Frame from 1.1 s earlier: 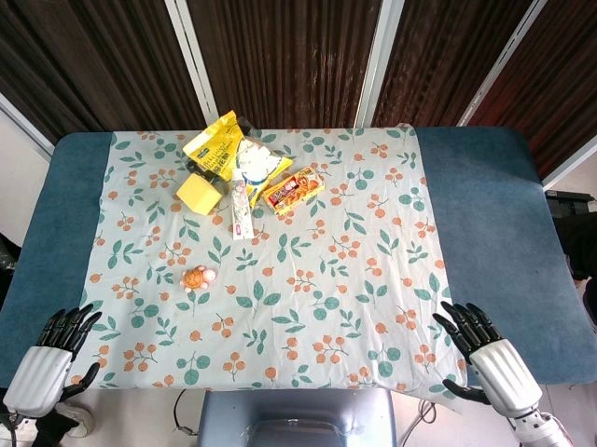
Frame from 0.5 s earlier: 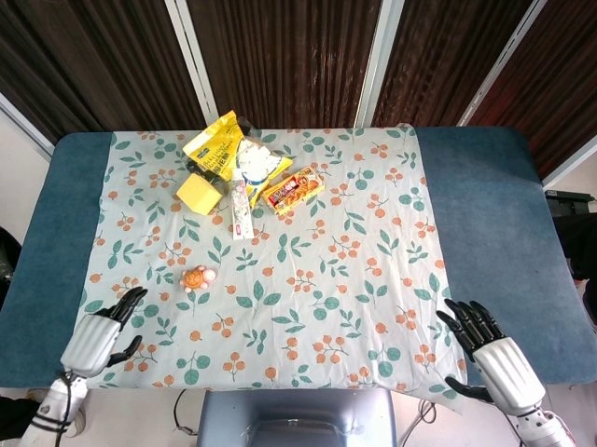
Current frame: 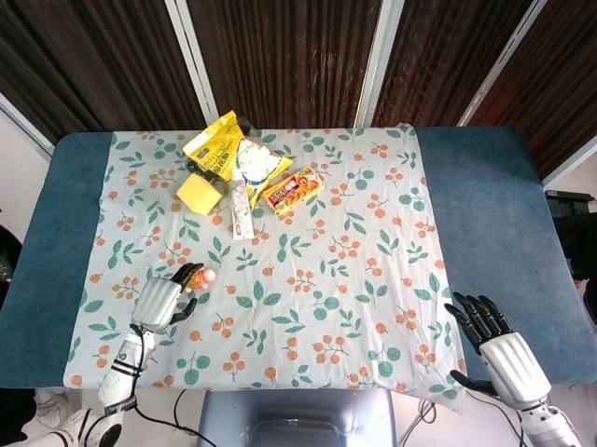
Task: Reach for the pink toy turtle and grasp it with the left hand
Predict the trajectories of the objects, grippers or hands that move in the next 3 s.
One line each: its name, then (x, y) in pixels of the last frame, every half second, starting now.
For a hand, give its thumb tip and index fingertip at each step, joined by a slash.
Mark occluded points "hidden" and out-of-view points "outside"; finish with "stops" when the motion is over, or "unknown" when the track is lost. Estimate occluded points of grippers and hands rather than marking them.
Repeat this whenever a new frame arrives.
left robot hand: (195, 299)/(202, 265) (194, 291)/(201, 267) stops

